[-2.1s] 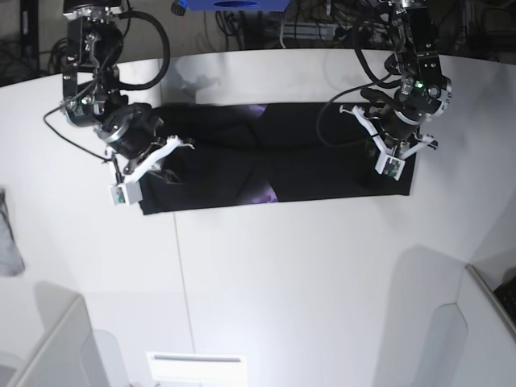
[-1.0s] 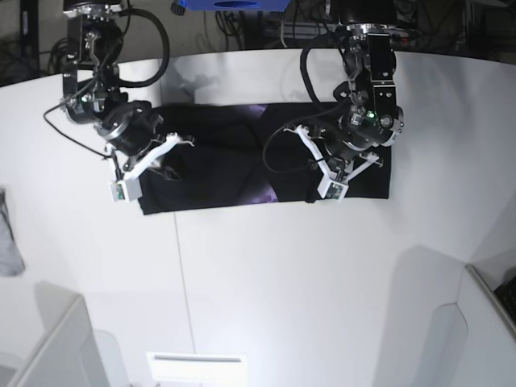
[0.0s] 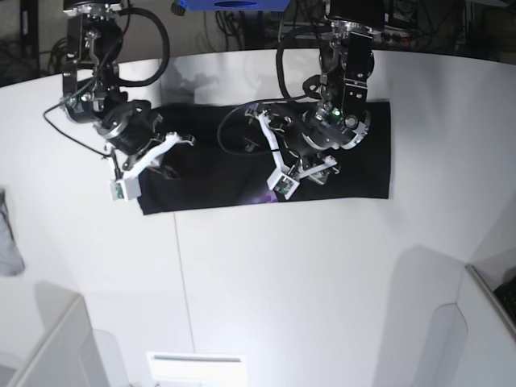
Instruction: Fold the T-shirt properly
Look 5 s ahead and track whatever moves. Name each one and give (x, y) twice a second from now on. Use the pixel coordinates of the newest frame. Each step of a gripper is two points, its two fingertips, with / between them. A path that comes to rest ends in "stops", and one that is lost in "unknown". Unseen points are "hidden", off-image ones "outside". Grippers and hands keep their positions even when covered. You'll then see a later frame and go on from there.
black T-shirt with orange and purple print: (264, 155) (264, 155) (264, 155) (264, 155) (264, 155) (269, 155) (277, 156) (292, 155) (305, 155) (307, 156) (300, 158)
robot's left gripper: (280, 170)/(244, 148) (384, 162)/(384, 162) (462, 140)/(461, 140) (436, 151)/(436, 151) (403, 162)/(403, 162) (375, 170)/(375, 170) (374, 171)/(373, 171) (380, 162)/(379, 162) (380, 155)/(380, 155) (370, 153)/(369, 153) (358, 152)/(358, 152)
robot's right gripper: (177, 183)/(177, 183) (157, 196)/(130, 189) (155, 189)/(129, 179) (156, 177)/(131, 166) (171, 173)/(150, 166) (153, 174)/(150, 174) (206, 184)/(203, 184) (272, 161)/(268, 161) (301, 178)/(297, 178) (315, 193)/(311, 193) (319, 191)/(315, 191)

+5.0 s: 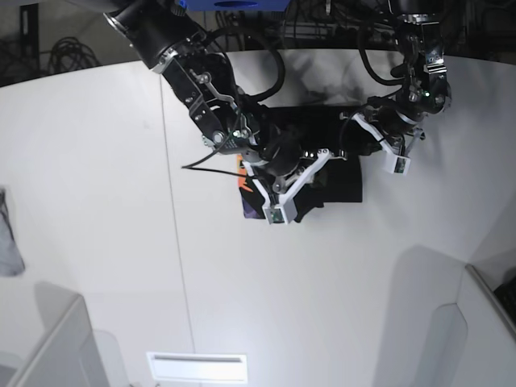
robot's left gripper: (358, 152)/(358, 152) (359, 152)/(359, 152) (388, 138)/(388, 138) (434, 125)/(434, 125) (455, 123)/(455, 123) (453, 129)/(453, 129) (483, 118)/(482, 118) (487, 116)/(486, 116) (486, 117)/(486, 117) (443, 144)/(443, 144) (385, 165)/(349, 165)
robot's right gripper: (320, 189)/(316, 189) (325, 184)/(322, 184) (325, 180)/(321, 180) (347, 175)/(317, 177) (372, 153)/(343, 163) (413, 129)/(389, 155) (295, 201)/(295, 201) (323, 190)/(323, 190) (385, 180)/(385, 180) (272, 206)/(272, 206) (210, 193)/(210, 193)

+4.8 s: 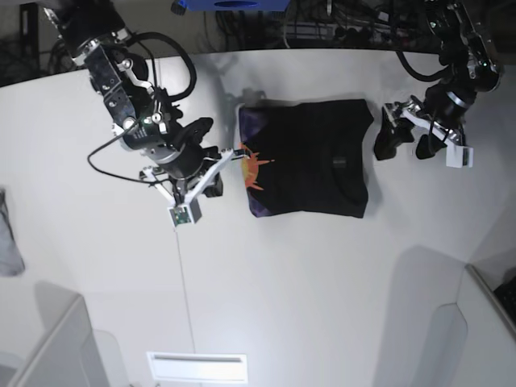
black T-shirt with orange and purple print: (305, 158) (305, 158) (298, 156) (295, 139) (288, 130) (280, 131) (278, 130) (275, 128) (272, 132) stops
robot's left gripper: (414, 159)/(378, 158) (370, 164)/(338, 173) (340, 160)/(335, 160) (331, 157)/(326, 152) (309, 168)/(307, 161) (279, 172)/(279, 165) (271, 165)/(272, 159) (270, 168)/(271, 161) (263, 222)/(264, 171) (313, 264)/(292, 228) (386, 169)/(386, 169)
robot's right gripper: (220, 200)/(219, 200) (196, 191)/(195, 191) (160, 180)/(160, 180) (155, 166)/(155, 166) (127, 132)/(127, 131) (138, 117)/(138, 117) (143, 116)/(143, 116) (143, 117)/(143, 117) (143, 120)/(143, 120) (128, 112)/(128, 112) (139, 73)/(139, 73)

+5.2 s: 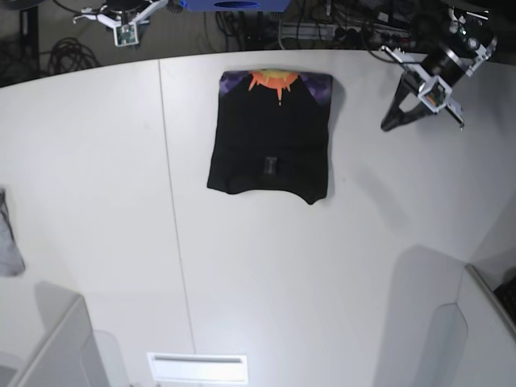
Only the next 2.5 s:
robot's left gripper: (387, 134)/(387, 133) (392, 24)/(392, 24) outside outside outside (330, 2)/(330, 2)
robot's right gripper: (136, 54)/(135, 54) outside outside outside outside outside

